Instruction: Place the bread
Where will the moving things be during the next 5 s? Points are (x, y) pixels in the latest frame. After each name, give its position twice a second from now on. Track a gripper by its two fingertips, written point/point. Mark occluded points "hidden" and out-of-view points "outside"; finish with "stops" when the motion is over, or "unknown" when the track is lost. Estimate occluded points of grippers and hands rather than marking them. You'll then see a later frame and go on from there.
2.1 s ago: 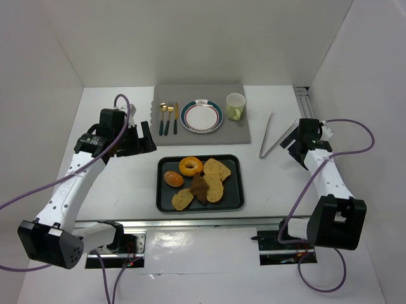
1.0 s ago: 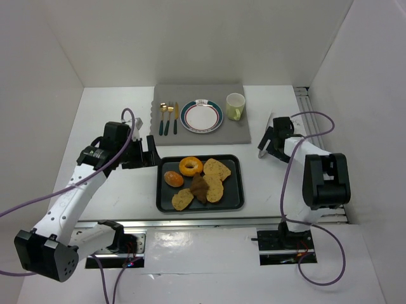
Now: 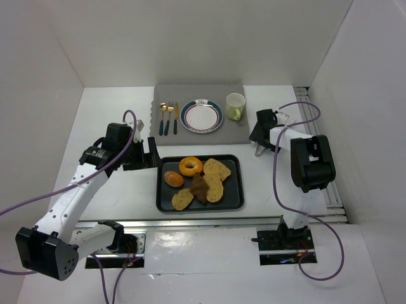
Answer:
metal tongs: (270, 134) (268, 133) (263, 146) (256, 160) (247, 174) (240, 177) (239, 176) (243, 168) (240, 142) (218, 112) (214, 112)
wide bread slice: (216, 169) (216, 169) (216, 169) (216, 169) (216, 169) (216, 169) (217, 169) (219, 163) (214, 134) (199, 104) (201, 109)
robot's left gripper: (143, 166)/(162, 163) (143, 167)/(162, 165) (143, 167)/(163, 164) (145, 162)/(164, 160) (146, 157)/(165, 155) (146, 157)/(165, 154) (147, 156)/(166, 154) (148, 156)/(167, 154) (148, 156)/(167, 154) (146, 157)/(165, 154) (143, 158)/(163, 155)
robot's right gripper: (257, 140)/(273, 149) (264, 136)/(272, 140) (273, 133)/(276, 135) (256, 162)/(261, 163) (242, 181)/(250, 182) (238, 181)/(249, 183) (238, 180)/(247, 182) (246, 172)/(251, 173) (240, 143)/(245, 144) (217, 115)/(221, 116) (214, 118)/(223, 120)

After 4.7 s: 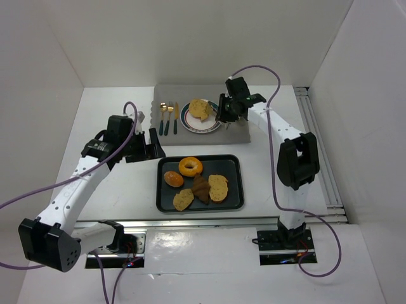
metal tongs: (216, 113) (213, 111) (208, 141) (210, 162) (212, 168) (213, 167) (213, 147) (206, 122) (207, 118) (205, 118) (202, 151)
orange bagel: (190, 167) (190, 167) (190, 167) (190, 167) (190, 167) (190, 164) (191, 143) (188, 114) (194, 111) (192, 115) (192, 115)
robot's right gripper: (217, 119)/(221, 120) (212, 117)/(222, 118) (205, 135)/(216, 134) (211, 169)/(221, 166) (210, 173)/(220, 170) (214, 174)/(219, 172) (216, 157)/(222, 155) (206, 124)/(212, 124) (206, 122)/(213, 122) (201, 121)/(212, 121) (196, 134)/(208, 130)

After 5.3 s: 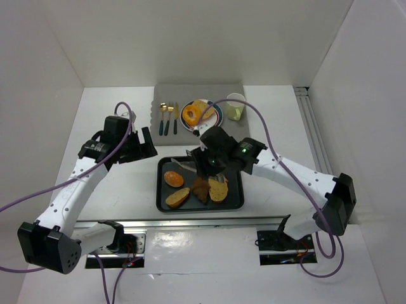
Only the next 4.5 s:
metal tongs: (200, 169) (194, 181) (199, 172) (215, 136) (222, 119) (221, 119) (236, 110) (274, 118) (270, 129) (270, 129)
small round bun: (173, 179) (173, 179) (182, 160) (204, 122) (218, 110) (214, 115) stops
robot's right gripper: (198, 174)/(208, 168) (193, 189)/(203, 182) (193, 184)/(199, 180) (220, 132)/(228, 131) (219, 124)/(226, 124) (214, 127)/(228, 128) (239, 105)/(254, 108) (269, 123)/(282, 128) (265, 124)/(283, 131) (265, 119)/(284, 128)

